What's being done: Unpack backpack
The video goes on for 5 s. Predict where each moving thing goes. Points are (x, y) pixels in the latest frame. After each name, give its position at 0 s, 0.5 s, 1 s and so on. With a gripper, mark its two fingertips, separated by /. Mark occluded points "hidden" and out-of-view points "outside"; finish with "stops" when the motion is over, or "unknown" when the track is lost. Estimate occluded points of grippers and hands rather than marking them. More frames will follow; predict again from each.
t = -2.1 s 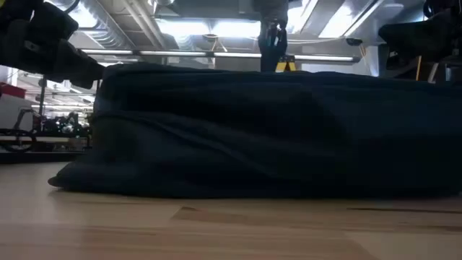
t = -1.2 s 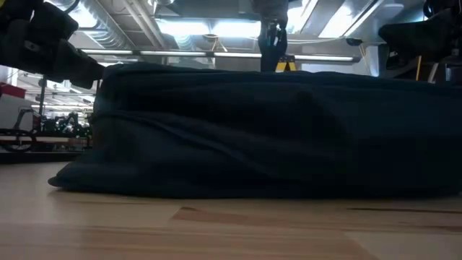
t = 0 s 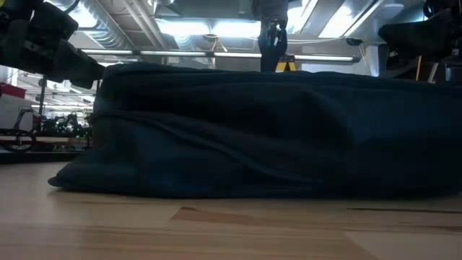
left gripper: (110, 72)/(90, 87) (110, 72)/(90, 87) (110, 72)/(90, 87) (110, 72)/(90, 87) (110, 72)/(90, 87) (110, 72)/(92, 85) (111, 71)/(98, 79) (110, 56)/(94, 76) (116, 16)/(95, 69) (126, 33)/(103, 75) (150, 35)/(116, 69)
right gripper: (378, 31)/(388, 69) (378, 31)/(388, 69) (378, 31)/(388, 69) (378, 31)/(388, 69) (378, 31)/(388, 69) (379, 28)/(389, 66) (385, 13)/(390, 54) (390, 2)/(392, 44) (365, 13)/(380, 59) (352, 16)/(370, 58) (352, 15)/(370, 57)

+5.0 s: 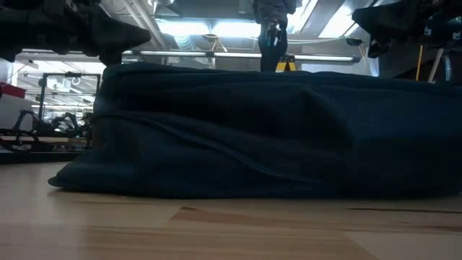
dark blue backpack: (266, 133) (266, 133) (266, 133) (267, 132) (267, 132) (268, 132) (245, 136) (244, 137) (263, 134) (245, 123) (238, 126)
left gripper: (150, 35)/(116, 69) (107, 54)/(83, 91) (107, 63)/(77, 107) (117, 69)/(79, 120) (128, 75)/(81, 134) (143, 92)/(114, 117) (178, 101)/(164, 108) (231, 99)/(216, 107) (261, 91)/(249, 100) outside outside
right gripper: (352, 15)/(370, 57) (352, 15)/(370, 57) (350, 22)/(371, 60) (349, 29)/(372, 63) (347, 37)/(372, 66) (338, 43)/(369, 65) (337, 43)/(369, 64) (337, 41)/(369, 63) (337, 41)/(369, 63) outside outside

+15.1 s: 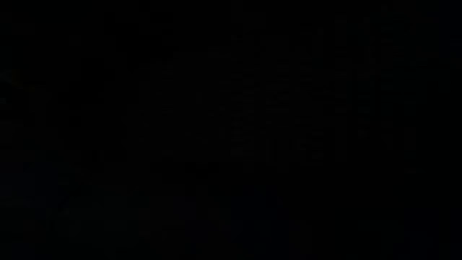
dark blue backpack: (238, 126) (238, 126) (238, 126) (238, 126) (238, 126) (238, 126) (238, 126) (238, 126) (238, 126) (232, 120) (231, 118)

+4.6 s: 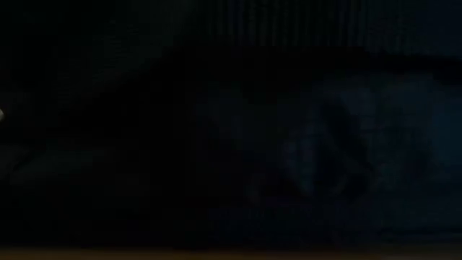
dark blue backpack: (231, 119) (230, 117) (230, 115) (228, 115) (224, 114) (223, 116) (228, 118) (234, 120) (237, 126) stops
left gripper: outside outside outside (263, 62)/(253, 67) (263, 63)/(252, 68) (263, 63)/(252, 69) (270, 56)/(259, 61) (275, 53)/(264, 58) (278, 59)/(266, 62) (290, 52)/(259, 62) (306, 40)/(246, 61)
right gripper: outside outside outside (346, 5)/(350, 10) (333, 6)/(337, 10) (331, 2)/(336, 5) (332, 6)/(338, 9) (301, 11)/(306, 17) (287, 12)/(292, 19) (302, 24)/(310, 31) (325, 48)/(338, 53)

